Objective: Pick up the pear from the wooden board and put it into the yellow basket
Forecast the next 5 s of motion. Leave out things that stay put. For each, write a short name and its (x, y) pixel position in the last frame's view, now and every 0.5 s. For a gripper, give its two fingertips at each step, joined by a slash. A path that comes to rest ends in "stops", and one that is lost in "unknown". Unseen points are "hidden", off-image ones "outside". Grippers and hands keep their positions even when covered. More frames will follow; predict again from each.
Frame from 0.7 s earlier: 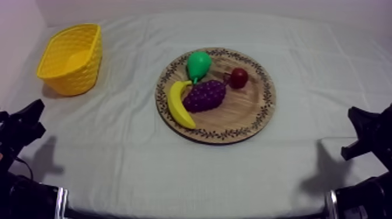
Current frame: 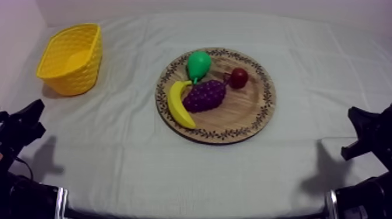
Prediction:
green toy pear: (198, 65) (198, 65) (198, 65) (198, 65) (198, 65) (198, 65) (198, 65) (198, 65) (198, 65) (198, 66) (191, 53)
robot's left gripper: (37, 104)/(37, 104) (37, 104)/(37, 104) (34, 100)/(34, 100) (18, 35)/(18, 35) outside outside (169, 2)/(178, 3) (166, 17)/(208, 21) (177, 48)/(213, 53) (181, 66)/(214, 72) (183, 63)/(207, 68)

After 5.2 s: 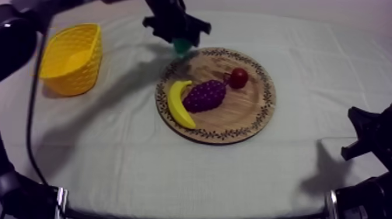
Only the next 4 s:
green toy pear: (183, 39) (107, 1) (59, 37) (65, 62) (69, 75) stops
robot's left gripper: (171, 45)/(196, 48) (96, 5)/(124, 2) (48, 39)/(75, 32) (38, 37)/(74, 28) (17, 29)/(33, 23) (17, 72)/(18, 72) (33, 107)/(34, 107) (35, 104)/(35, 104) (36, 105)/(36, 105)

